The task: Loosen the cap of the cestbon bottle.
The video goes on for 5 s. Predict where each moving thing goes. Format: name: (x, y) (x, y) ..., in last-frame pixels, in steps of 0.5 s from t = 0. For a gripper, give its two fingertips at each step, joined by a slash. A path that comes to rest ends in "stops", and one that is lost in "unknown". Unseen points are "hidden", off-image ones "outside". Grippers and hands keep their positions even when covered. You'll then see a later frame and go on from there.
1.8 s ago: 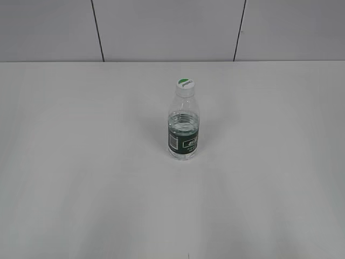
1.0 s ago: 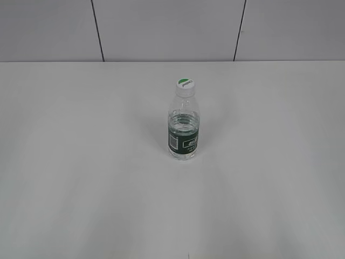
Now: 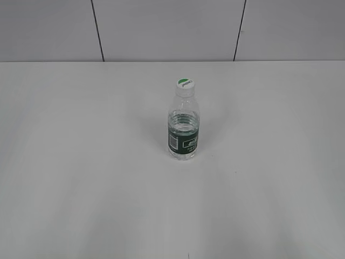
robot's left gripper: outside outside outside outside (22, 80)/(46, 88) (93, 111)/(107, 122) (130, 101)/(138, 121) (157, 115)/(164, 135) (180, 118)/(186, 140) (182, 124)/(190, 144) (184, 124)/(191, 139)

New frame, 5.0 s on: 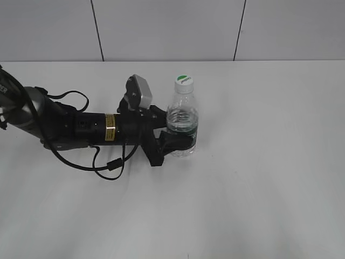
clear water bottle with green label: (182, 120) (182, 121) (183, 123) (184, 125) (184, 125) (186, 131) (201, 140) (206, 142) stops
white and green bottle cap: (184, 83) (184, 83) (185, 85) (185, 87) (185, 87) (188, 94) (205, 102) (210, 105) stops
robot's left gripper: (184, 125)/(191, 139) (185, 126)/(191, 141) (186, 130)/(192, 144) (187, 130)/(192, 144) (187, 130)/(192, 145) (190, 136)/(193, 152) (203, 146)/(206, 163) (207, 148)/(210, 165) stops
robot's right gripper: outside outside outside outside outside (284, 64)/(308, 64) (218, 67)/(240, 62) (208, 77)/(230, 72) (208, 98)/(229, 93) (205, 106)/(226, 101) (198, 107)/(219, 103)

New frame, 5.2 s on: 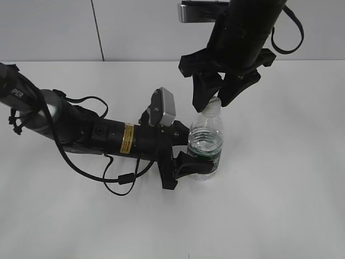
robot's right gripper: (198, 108)/(219, 103) (201, 107)/(216, 103) (208, 111)/(210, 100) (212, 111)/(206, 98) (204, 107)/(197, 81) (194, 91)/(225, 86) (194, 101)/(223, 99) (196, 105)/(218, 104) (204, 107)/(216, 101) (217, 108)/(213, 95) (220, 108)/(213, 94)

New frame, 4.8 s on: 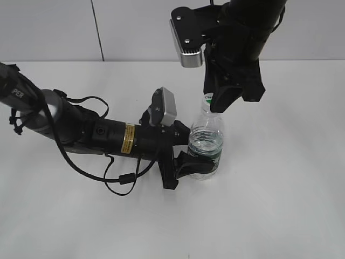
white and green bottle cap: (212, 101) (211, 101) (211, 101) (211, 101) (211, 101) (211, 102) (211, 102) (211, 101) (212, 96) (216, 81) (220, 76)
robot's right gripper: (220, 108)/(213, 94) (225, 111)/(217, 88) (210, 93)/(221, 71) (196, 89)/(227, 87) (193, 104)/(222, 103) (202, 104)/(219, 103) (210, 109)/(216, 98) (220, 109)/(208, 96) (221, 102)/(208, 90) (223, 86)/(210, 72) (219, 78)/(218, 63)

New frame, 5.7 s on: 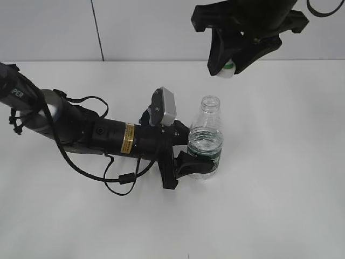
clear water bottle with green label: (206, 142) (206, 142) (206, 142) (205, 140) (203, 135) (201, 131) stops
white and green bottle cap: (225, 69) (268, 58) (306, 65) (296, 101) (276, 124) (269, 123) (266, 127) stops
robot's left gripper: (207, 148)/(210, 165) (207, 148)/(210, 165) (207, 148)/(210, 165) (206, 147)/(210, 164) (202, 139)/(208, 154) (201, 137)/(207, 152) (200, 138)/(207, 155) (186, 136)/(191, 161) (158, 110)/(164, 131) (92, 83)/(109, 101) (33, 87)/(59, 101)
robot's right gripper: (214, 71)/(231, 69) (254, 58)/(272, 58) (303, 57)/(321, 57) (285, 112)/(301, 112) (267, 127)/(281, 127) (261, 122)/(278, 121) (257, 122)/(283, 121) (258, 124)/(284, 122) (262, 119)/(289, 116) (272, 76)/(299, 71) (304, 68)/(335, 58)

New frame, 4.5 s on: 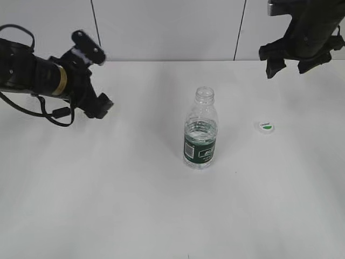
robot's left gripper: (97, 84)/(113, 102) (34, 86)/(60, 100) (10, 137)/(39, 143) outside/(11, 153) outside outside outside stops
robot's right gripper: (271, 77)/(298, 72) (303, 68)/(334, 57) (290, 57)/(321, 51) (322, 44)/outside outside outside outside stops

